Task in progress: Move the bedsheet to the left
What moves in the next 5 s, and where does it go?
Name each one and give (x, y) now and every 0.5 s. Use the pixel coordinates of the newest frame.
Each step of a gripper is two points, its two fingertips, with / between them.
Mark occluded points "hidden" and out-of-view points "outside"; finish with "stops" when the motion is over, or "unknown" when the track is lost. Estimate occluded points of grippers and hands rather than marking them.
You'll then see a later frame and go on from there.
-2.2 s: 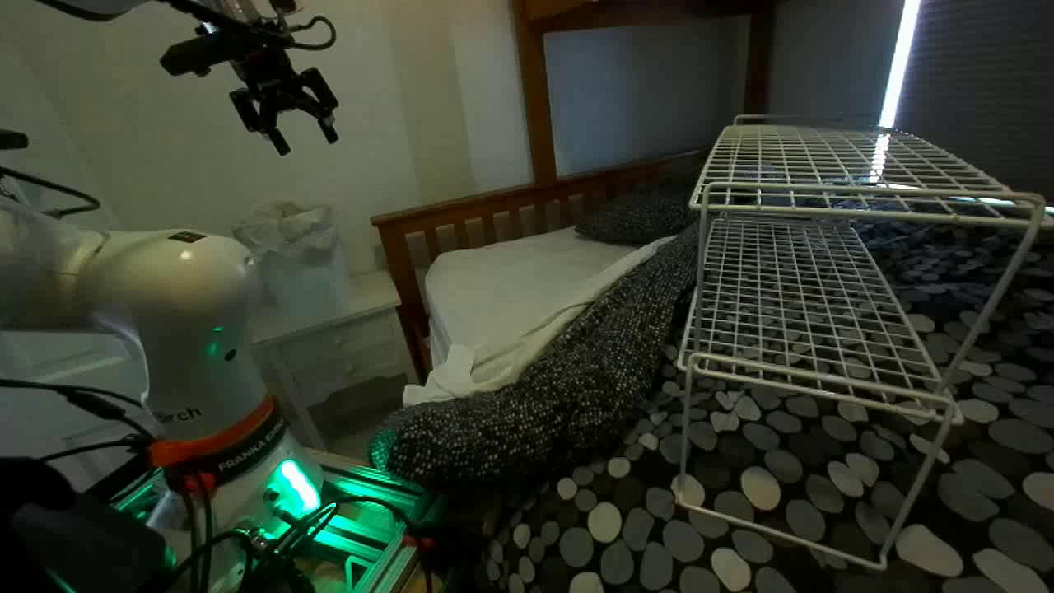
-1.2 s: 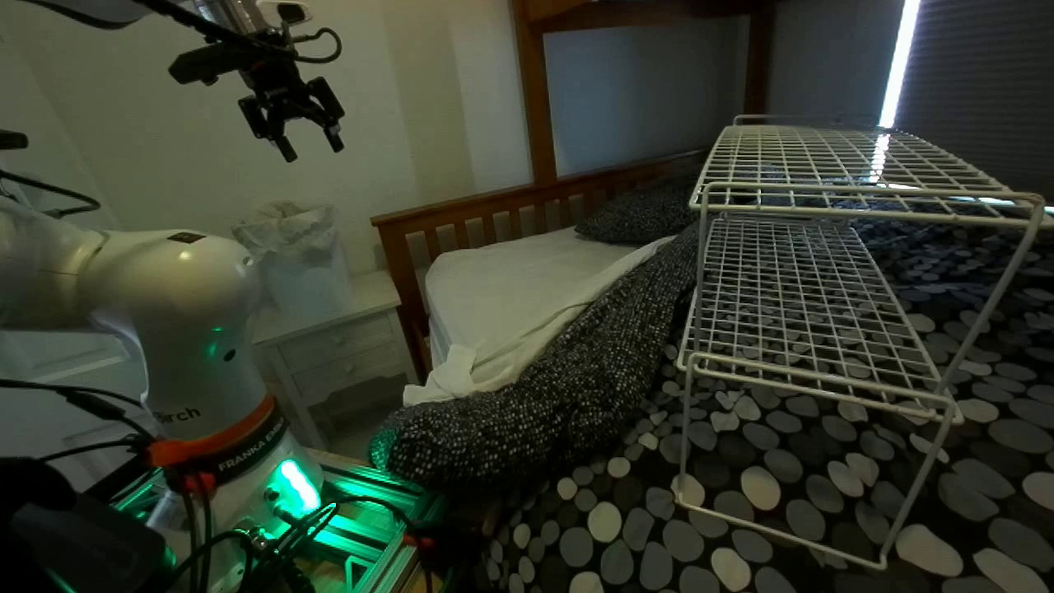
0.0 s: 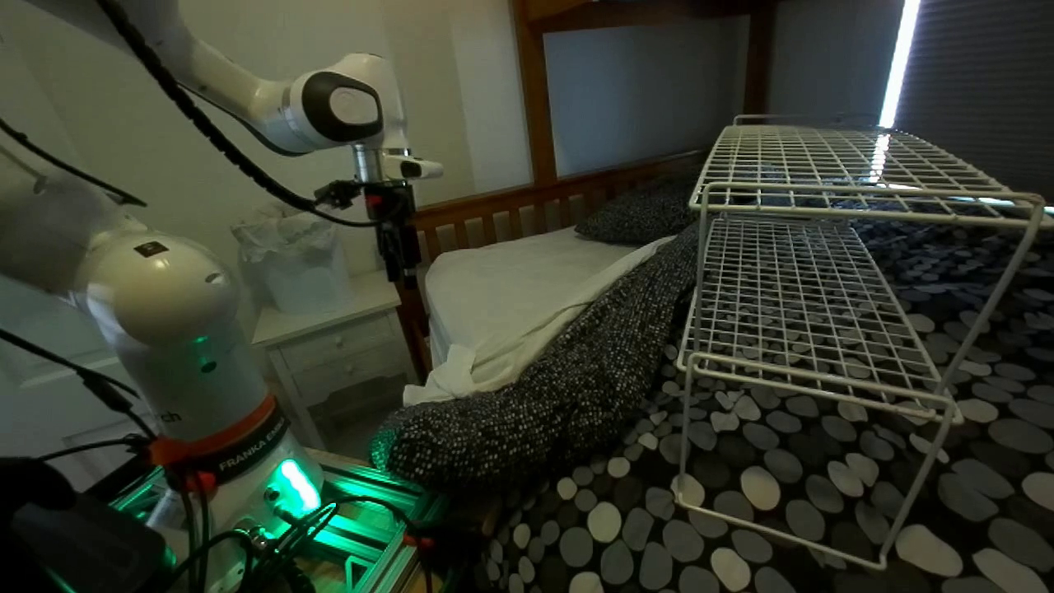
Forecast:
white bedsheet: (520, 338) (520, 338) (520, 338) (520, 338) (520, 338) (520, 338) (520, 338) (509, 332) (489, 323) (478, 317) (474, 315)
gripper: (412, 289)/(396, 282) (429, 333)/(417, 321) (431, 332)/(419, 321) (443, 339)/(445, 326) (456, 355)/(464, 344) (469, 363)/(475, 356) (472, 362)/(473, 362) (473, 315)/(474, 314) (431, 275)/(431, 275) (407, 251)/(407, 251) (407, 251)/(407, 251)

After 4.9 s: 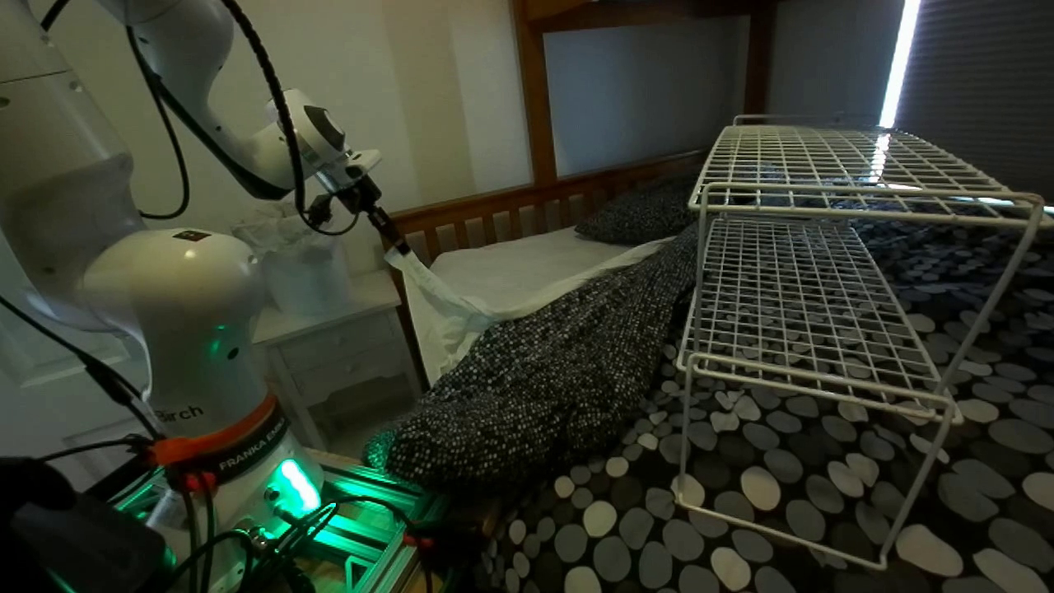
white bedsheet: (474, 315) (470, 308) (464, 296) (461, 292) (463, 295) (467, 297) (471, 300) (469, 295) (477, 303) (485, 309) (489, 308)
gripper: (407, 251)/(407, 251) (379, 232)/(378, 231) (338, 235)/(337, 235) (330, 249)/(329, 249) (330, 249)/(329, 249) (339, 249)/(338, 249) (374, 229)/(373, 229) (361, 229)/(360, 229) (361, 233)/(359, 232) (345, 225)/(331, 223) (352, 253)/(328, 248)

